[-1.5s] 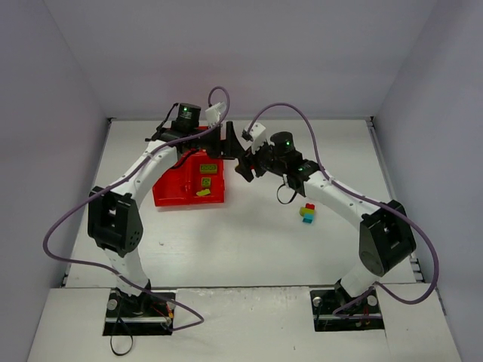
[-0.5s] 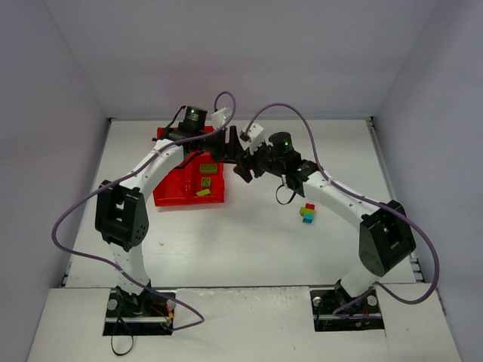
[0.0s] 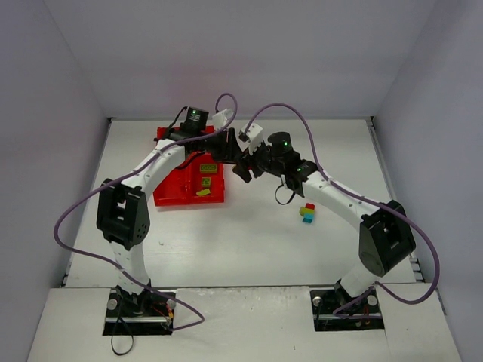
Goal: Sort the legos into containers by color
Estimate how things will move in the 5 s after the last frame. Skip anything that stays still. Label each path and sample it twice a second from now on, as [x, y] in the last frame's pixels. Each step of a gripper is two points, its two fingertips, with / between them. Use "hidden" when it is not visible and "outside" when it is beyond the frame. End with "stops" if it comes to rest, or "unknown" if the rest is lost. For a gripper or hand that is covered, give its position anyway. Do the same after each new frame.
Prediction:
long yellow brick: [235, 165] [235, 165] [235, 164] [231, 160] [216, 145] [207, 142] [209, 143] hidden hidden hidden hidden
robot's left gripper: [245, 164]/[249, 163] [244, 162]/[248, 161] [243, 160]/[246, 159] [241, 159]/[244, 159] [218, 138]/[222, 137] [202, 137]/[207, 137] [199, 134]/[213, 134] [229, 144]/[240, 145] [245, 159]/[254, 160] [249, 164]/[252, 165] [228, 167]/[231, 167]
robot's right gripper: [233, 170]/[243, 159] [233, 170]/[245, 157] [235, 169]/[246, 159] [235, 170]/[245, 159] [241, 182]/[252, 172] [243, 183]/[253, 172] [242, 181]/[253, 170] [238, 168]/[249, 157] [238, 168]/[249, 157] [239, 170]/[249, 159] [238, 170]/[256, 154]

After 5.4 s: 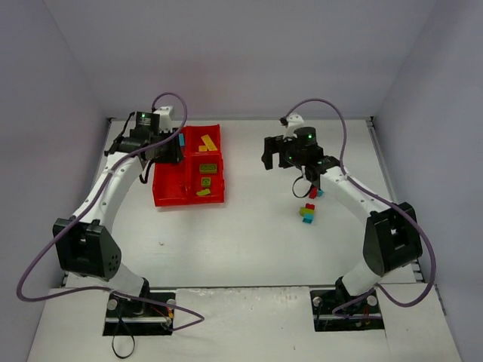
long red brick: [314, 189] [314, 189] [313, 189] [300, 179] hidden [284, 166] hidden hidden hidden hidden [232, 150]
small blue brick: [320, 191] [320, 191] [319, 191] [305, 183] [290, 176] [286, 174] [286, 174] [287, 173] [288, 172] hidden hidden
robot's left gripper: [177, 158]/[183, 158] [164, 177]/[179, 176] [165, 161]/[182, 159] [170, 162]/[187, 160] [173, 162]/[190, 160] [176, 161]/[192, 159] [176, 161]/[193, 158] [177, 161]/[193, 158] [186, 152]/[202, 149] [213, 147]/[228, 144] [225, 149]/[237, 145]
robot's right gripper: [262, 158]/[285, 153] [299, 159]/[317, 162] [308, 182]/[322, 188] [297, 179]/[302, 181] [273, 169]/[282, 170] [284, 173]/[294, 175] [282, 173]/[292, 175] [281, 173]/[288, 174] [274, 168]/[279, 167] [241, 151]/[245, 147] [232, 161]/[236, 156]

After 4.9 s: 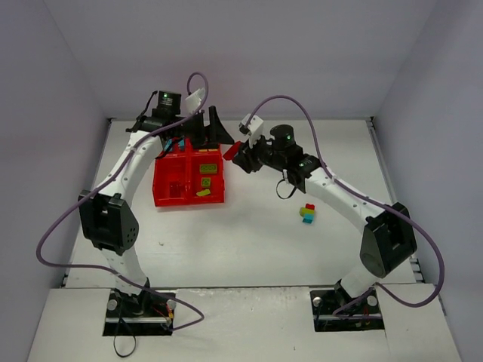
long red brick: [232, 150] [232, 152] hidden hidden [176, 184] stops
small blue brick: hidden hidden [237, 169] [239, 170] [238, 167] [237, 166] [236, 166] [235, 167] [226, 162] [183, 135] [175, 145]
robot's left gripper: [223, 147]/[235, 143] [237, 156]/[240, 156] [216, 151]/[220, 150] [173, 170]/[178, 169] [165, 172]/[183, 169] [207, 154]/[219, 149] [233, 161]/[244, 156] [238, 167]/[246, 165] [233, 163]/[236, 162] [175, 124]/[180, 124] [166, 137]/[183, 135]
robot's right gripper: [232, 160]/[236, 155] [232, 162]/[236, 157] [234, 171]/[238, 166] [237, 174]/[241, 170] [236, 171]/[240, 166] [234, 169]/[238, 164] [233, 169]/[237, 164] [233, 170]/[237, 165] [231, 174]/[243, 159] [266, 161]/[285, 157] [294, 187]/[317, 189]

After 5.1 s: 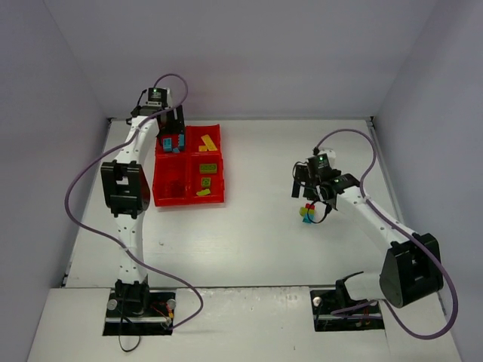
small red brick: [310, 206] [310, 206] hidden hidden [250, 163] [245, 162] [243, 163] [225, 162] [203, 171] [181, 179] [177, 181]
curved lime green brick: [306, 211] [306, 211] [304, 209] [285, 196] [251, 169] [246, 168] [245, 171] [242, 172] [240, 171] [238, 171] [235, 173]
stepped blue brick: [308, 218] [308, 218] [305, 216] [294, 204] hidden hidden hidden hidden hidden hidden hidden
robot's left gripper: [166, 135]/[183, 133] [190, 133]/[209, 132] [202, 153]/[220, 152] [208, 154]/[226, 153] [228, 154]/[241, 153] [237, 158]/[250, 156] [248, 163]/[251, 162] [197, 148]/[201, 147] [169, 172]/[183, 170] [201, 163]/[216, 160] [229, 163]/[240, 161]
robot's right gripper: [297, 194]/[320, 197] [301, 212]/[320, 216] [298, 213]/[312, 217] [273, 193]/[283, 192] [249, 173]/[256, 167] [244, 174]/[251, 166] [244, 175]/[251, 168] [244, 182]/[250, 174] [244, 182]/[250, 175] [238, 177]/[244, 169] [234, 178]/[240, 170]

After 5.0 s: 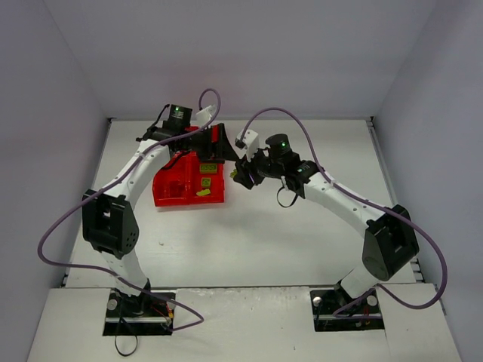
curved lime green brick: [235, 173] [234, 173] [233, 173] [230, 169] [230, 169] [232, 170] [232, 168] [213, 157] [206, 166] [212, 177] [212, 177]
stepped blue brick: hidden hidden hidden hidden hidden hidden hidden [246, 182] [248, 182] [244, 175] [242, 171]
robot's left gripper: [228, 162]/[240, 160] [235, 172]/[246, 172] [239, 172]/[243, 172] [237, 168]/[240, 168] [237, 167]/[240, 167] [237, 168]/[240, 168] [237, 167]/[240, 166] [215, 157]/[218, 156] [203, 163]/[213, 162] [208, 163]/[222, 162] [232, 161]/[243, 161]
robot's right gripper: [234, 178]/[240, 170] [233, 179]/[239, 171] [233, 179]/[239, 170] [234, 183]/[245, 169] [237, 181]/[244, 171] [237, 178]/[245, 168] [238, 174]/[242, 169] [246, 186]/[250, 181] [247, 186]/[251, 181] [243, 177]/[247, 172] [241, 176]/[245, 171]

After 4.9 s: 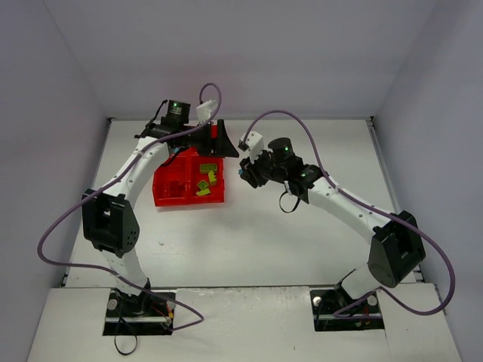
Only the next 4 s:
stepped blue brick: [242, 171] [242, 173] [243, 173] [216, 156] [173, 135] stops
robot's left gripper: [229, 157]/[240, 156] [241, 170]/[251, 170] [248, 172]/[251, 172] [221, 156]/[224, 156] [171, 132]/[176, 131] [165, 129]/[179, 128] [150, 124]/[170, 122] [105, 140]/[132, 133] [76, 155]/[107, 144]
robot's right gripper: [241, 176]/[245, 171] [242, 177]/[246, 172] [242, 178]/[246, 173] [240, 180]/[256, 163] [247, 174]/[266, 160] [251, 173]/[272, 161] [266, 163]/[289, 154] [310, 127]/[337, 129] [325, 115]/[354, 119]

